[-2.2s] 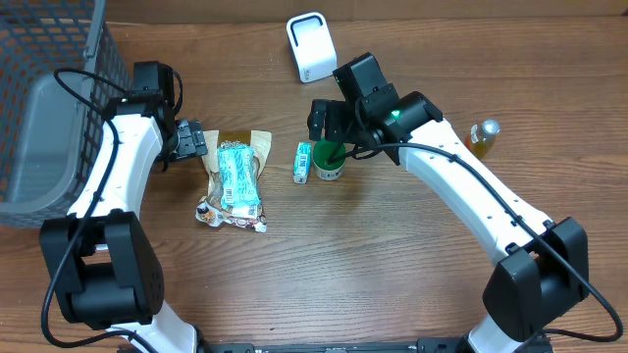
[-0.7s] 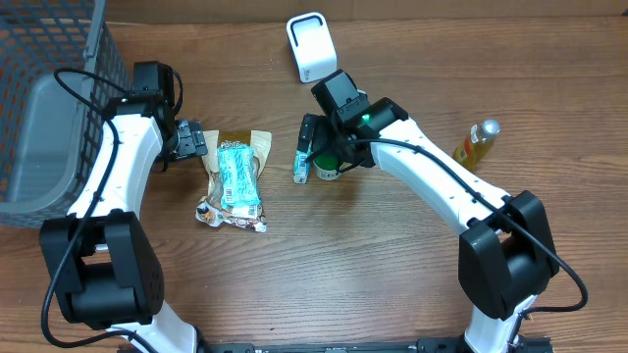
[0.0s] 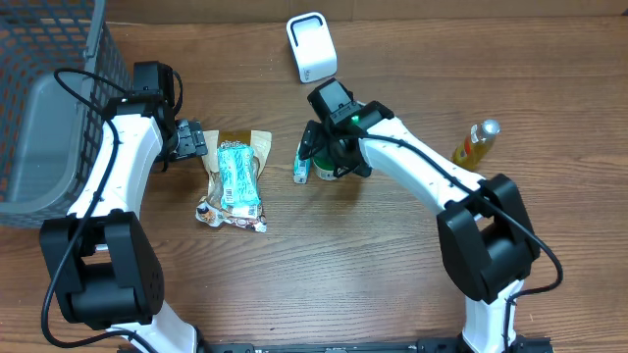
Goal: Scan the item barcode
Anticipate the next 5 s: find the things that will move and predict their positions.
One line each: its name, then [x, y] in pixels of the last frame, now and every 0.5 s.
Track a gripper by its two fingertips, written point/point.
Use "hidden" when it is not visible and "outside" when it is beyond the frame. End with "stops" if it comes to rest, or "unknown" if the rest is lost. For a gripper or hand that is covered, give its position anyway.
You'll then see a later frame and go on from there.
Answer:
white jar with green lid: [329, 160] [333, 162] [337, 164] [340, 165] [340, 165] [340, 165] [341, 166] [342, 167] [343, 167] [347, 172] [349, 177]
robot's right gripper: [311, 150]/[352, 163] [320, 157]/[357, 168] [328, 163]/[367, 168] [323, 153]/[362, 156] [327, 157]/[362, 159] [329, 158]/[361, 159] [333, 162]/[363, 164] [330, 159]/[363, 161] [332, 160]/[362, 161] [337, 165]/[365, 166] [338, 173]/[365, 174]

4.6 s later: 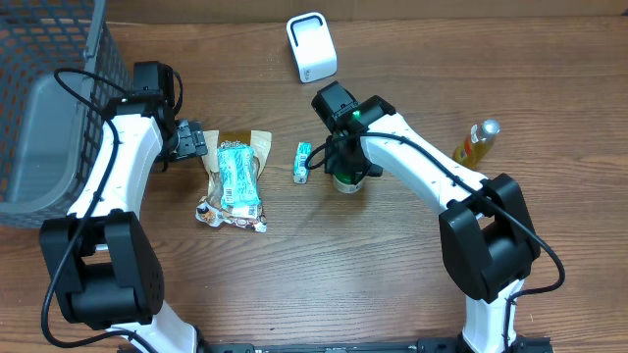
robot's right gripper: [338, 168]/[365, 168] [337, 174]/[365, 175] [336, 174]/[365, 175] [329, 169]/[366, 171] [327, 163]/[371, 165] [326, 160]/[369, 162] [328, 158]/[372, 160] stops

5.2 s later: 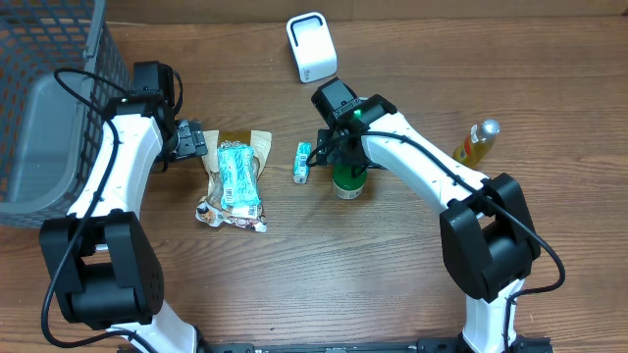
robot's right gripper: [331, 156]/[375, 158] [338, 164]/[373, 166] [334, 170]/[374, 174] [335, 175]/[367, 179] [331, 173]/[371, 183] [328, 177]/[373, 177] [333, 176]/[366, 175] [330, 174]/[363, 180] [331, 176]/[364, 182] [333, 177]/[362, 178] [337, 174]/[364, 178]

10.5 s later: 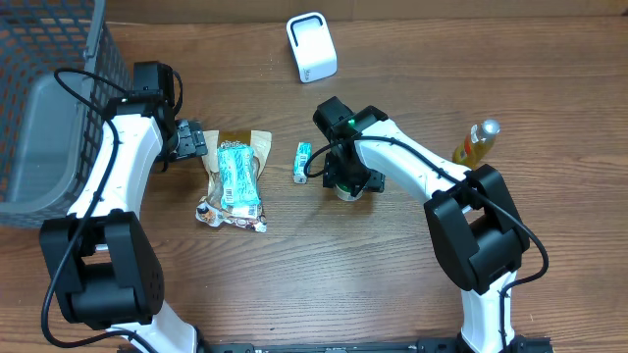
white jar with green lid: [350, 181] [350, 185] [347, 200] [341, 218] [330, 222] [321, 225] [317, 227] [317, 227] [318, 228] [320, 227] [342, 195]
robot's right gripper: [337, 184]/[369, 186] [342, 186]/[369, 187] [334, 208]/[362, 212] [321, 220]/[349, 227] [311, 222]/[340, 232] [301, 224]/[329, 237] [299, 225]/[327, 240] [298, 225]/[326, 240] [299, 226]/[327, 241] [301, 226]/[329, 240] [329, 197]/[357, 201]

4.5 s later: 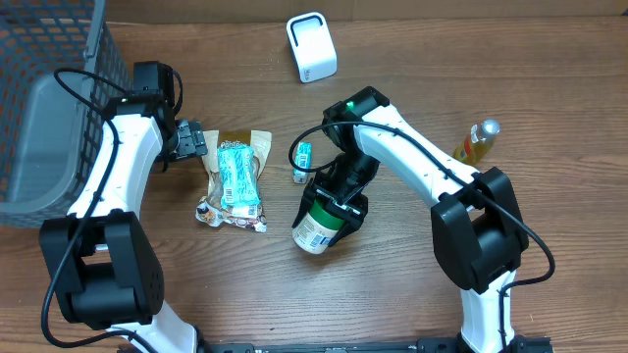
white jar with green lid: [319, 228] [341, 199] [349, 129] [332, 33] [321, 25] [312, 19] [309, 17] [310, 18] [310, 18] [336, 35] [369, 118]
robot's right gripper: [300, 226]/[328, 241] [327, 200]/[355, 205] [350, 146]/[377, 142] [322, 54]/[352, 52] [314, 33]/[341, 33] [304, 25]/[331, 24] [300, 24]/[326, 24] [301, 17]/[325, 21] [302, 22]/[325, 25] [318, 39]/[345, 39] [362, 130]/[390, 128]

